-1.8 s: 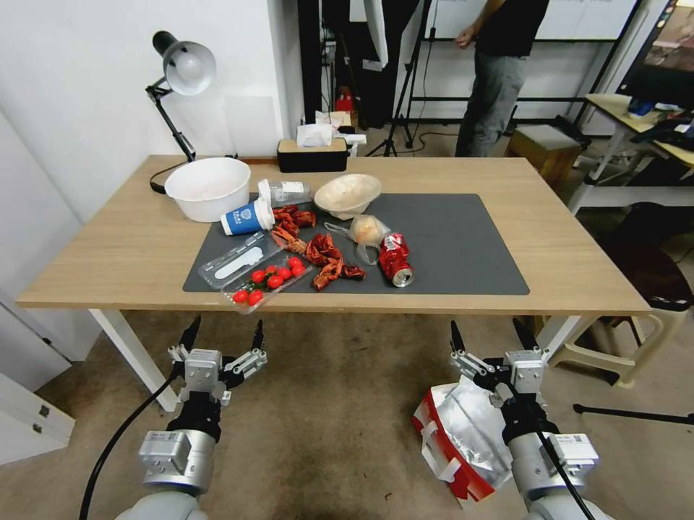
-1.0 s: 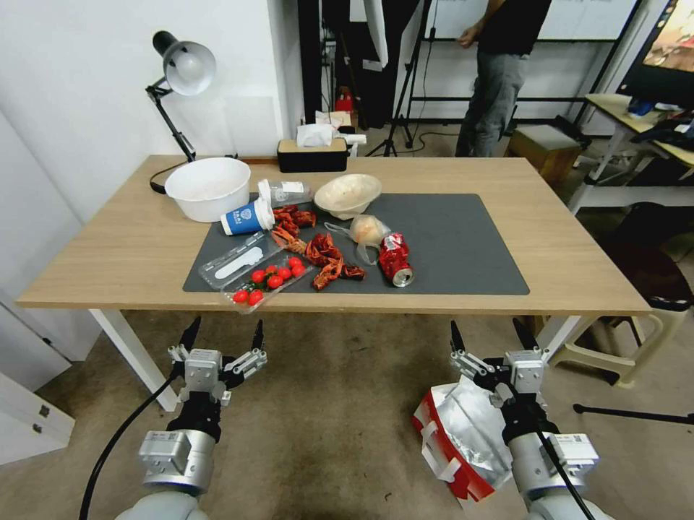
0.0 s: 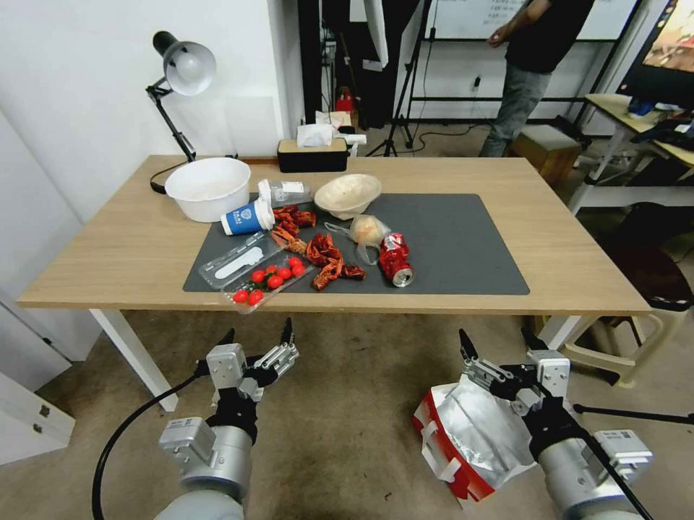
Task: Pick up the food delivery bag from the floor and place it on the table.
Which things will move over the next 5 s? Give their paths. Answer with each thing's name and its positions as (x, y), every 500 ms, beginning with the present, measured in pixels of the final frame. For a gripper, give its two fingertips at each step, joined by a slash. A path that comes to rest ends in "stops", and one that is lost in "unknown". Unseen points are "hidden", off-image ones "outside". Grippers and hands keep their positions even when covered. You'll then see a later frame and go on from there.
red and white delivery bag: (471, 439) (472, 436) (473, 433) (474, 431) (475, 427) (477, 424) (479, 421) (486, 420) (490, 418) (494, 414) (498, 412)
robot's left gripper: (238, 330)/(292, 320) (235, 330)/(289, 320) (227, 331)/(282, 323) (229, 336)/(285, 330) (230, 339)/(286, 333) stops

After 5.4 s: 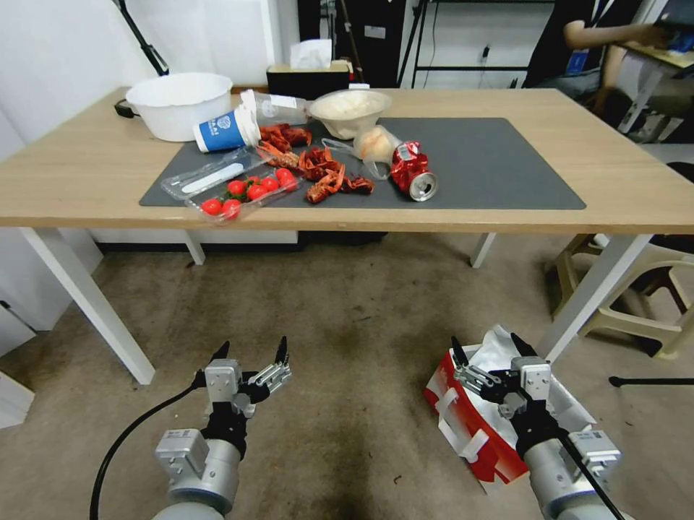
red and white delivery bag: (502, 409) (506, 406) (509, 402) (513, 399) (518, 395) (522, 392) (525, 388) stops
robot's right gripper: (512, 335)/(455, 339) (511, 335)/(454, 338) (512, 334)/(455, 338) (513, 335)/(456, 339) (514, 335)/(456, 339) (514, 336)/(457, 339) (513, 337)/(457, 340) (512, 340)/(456, 344) (516, 332)/(460, 337) (541, 282)/(493, 302) (578, 289)/(537, 309)

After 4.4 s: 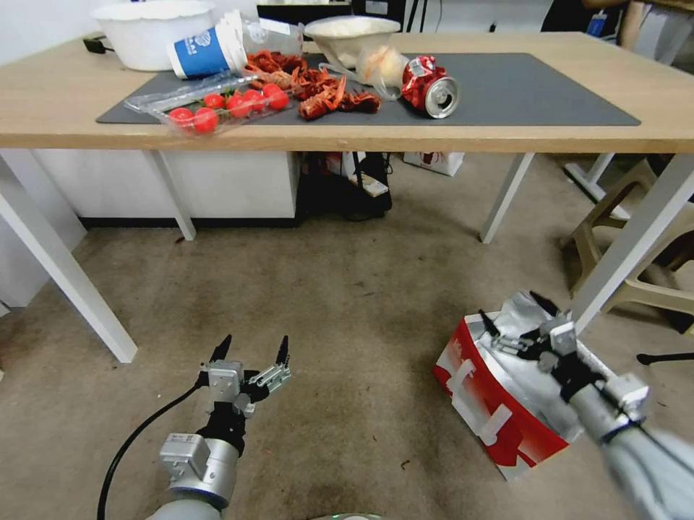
red and white delivery bag: (527, 386) (527, 386) (527, 386) (527, 386) (525, 387) (519, 388) (509, 387) (497, 412) (496, 422) (500, 425) (492, 431)
robot's left gripper: (234, 336)/(288, 337) (240, 336)/(292, 338) (234, 338)/(286, 338) (228, 341)/(279, 339) (230, 344)/(281, 342) (229, 344)/(280, 342) (223, 341)/(275, 338) (225, 338)/(277, 335) (221, 339)/(274, 336) (219, 342)/(272, 338) (216, 342)/(269, 336)
robot's right gripper: (532, 292)/(483, 310) (579, 286)/(537, 307) (550, 293)/(518, 315) (536, 312)/(513, 330) (521, 323)/(513, 330) (514, 324)/(514, 324) (488, 306)/(488, 307) (473, 320)/(473, 320) (485, 327)/(485, 327) (488, 332)/(488, 333) (483, 337)/(483, 338)

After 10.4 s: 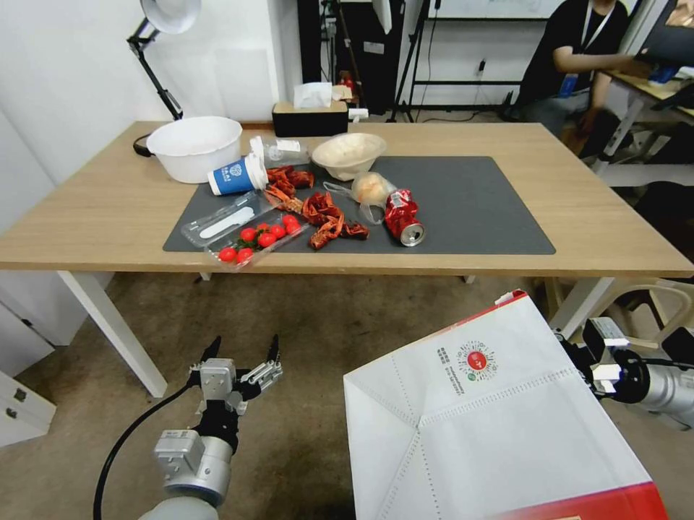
red and white delivery bag: (493, 437) (493, 437) (492, 437) (492, 438) (492, 438) (492, 438) (492, 439) (496, 431) (517, 382) (535, 291) (554, 200)
robot's right gripper: (488, 348)/(488, 348) (488, 348)/(488, 348) (487, 348)/(487, 348) (488, 348)/(488, 349) (488, 348)/(488, 348) (488, 350)/(488, 350) (488, 351)/(488, 352) (488, 350)/(488, 351) (535, 282)/(535, 282) (608, 138)/(608, 138) (651, 110)/(650, 110)

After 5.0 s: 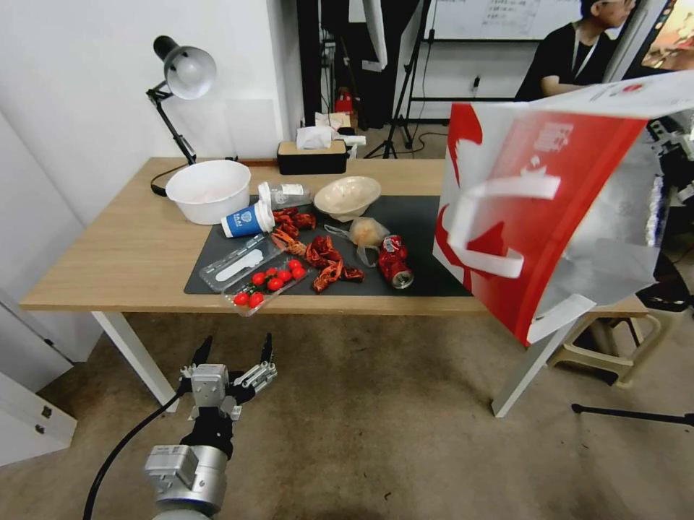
red and white delivery bag: (554, 200) (549, 214) (563, 210) (565, 210) (564, 216) (561, 208) (547, 192) (509, 190) (501, 190) stops
robot's right gripper: (651, 110)/(650, 110) (623, 140)/(623, 140) (638, 152)/(638, 152) (634, 159)/(634, 159) (649, 162)/(628, 152) (670, 161)/(622, 139) (675, 152)/(625, 132) (664, 148)/(613, 131) (651, 150)/(598, 138) (597, 172)/(544, 176) (599, 229)/(541, 233)

